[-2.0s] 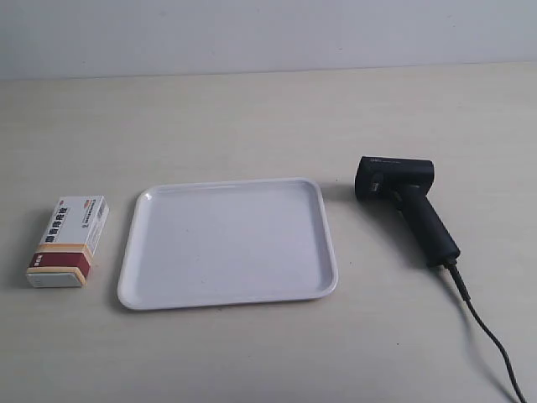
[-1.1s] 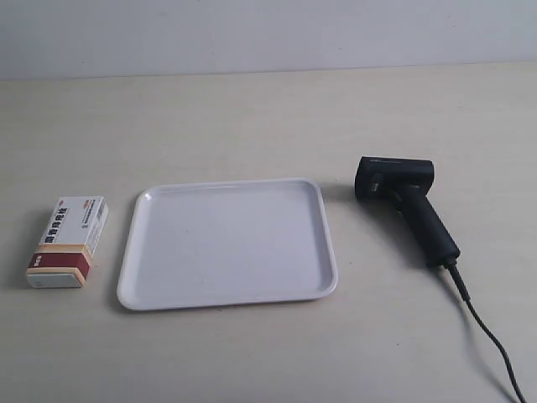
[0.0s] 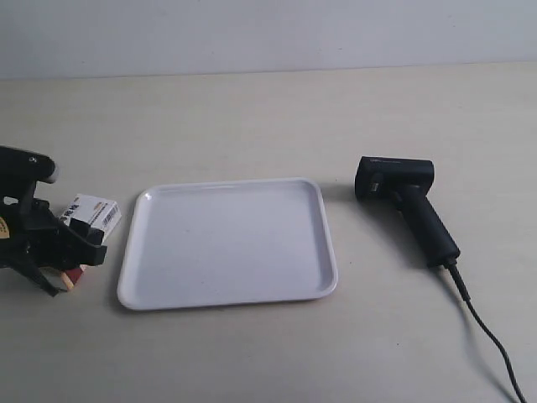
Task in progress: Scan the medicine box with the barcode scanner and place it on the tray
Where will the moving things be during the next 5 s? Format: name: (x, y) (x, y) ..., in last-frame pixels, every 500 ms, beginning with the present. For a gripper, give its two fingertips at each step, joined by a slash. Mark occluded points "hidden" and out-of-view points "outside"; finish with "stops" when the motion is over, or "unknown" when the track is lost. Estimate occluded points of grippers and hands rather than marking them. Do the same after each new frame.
white and red medicine box: (80, 240) (109, 161) (187, 171) (198, 184) (196, 197) (194, 210) (194, 217) (203, 216) (204, 224) stops
black handheld barcode scanner: (408, 205) (408, 205) (407, 205) (406, 206) (405, 207) (404, 209) (406, 211) (419, 214) (408, 217) (398, 220) (398, 220)
robot's left gripper: (63, 230)/(104, 241) (116, 126)/(146, 156) (201, 157)/(212, 196) (205, 160)/(216, 200) (201, 168)/(213, 206) (203, 192)/(205, 235) (205, 194)/(209, 235) (205, 206)/(219, 238) (202, 194)/(227, 251) (192, 122)/(200, 133) (55, 123)/(56, 124)
robot's right gripper: outside (435, 154)/(462, 153) (394, 184)/(442, 181) (380, 203)/(425, 197) (381, 188)/(419, 177) (390, 204)/(427, 186) (383, 205)/(421, 182) (390, 214)/(431, 200) (378, 215)/(429, 202) (415, 86)/(477, 75) outside

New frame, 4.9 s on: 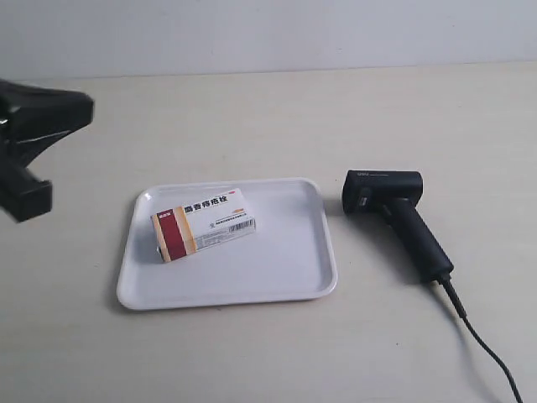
robot's left gripper: (97, 103)/(98, 103) outside outside outside outside outside stops

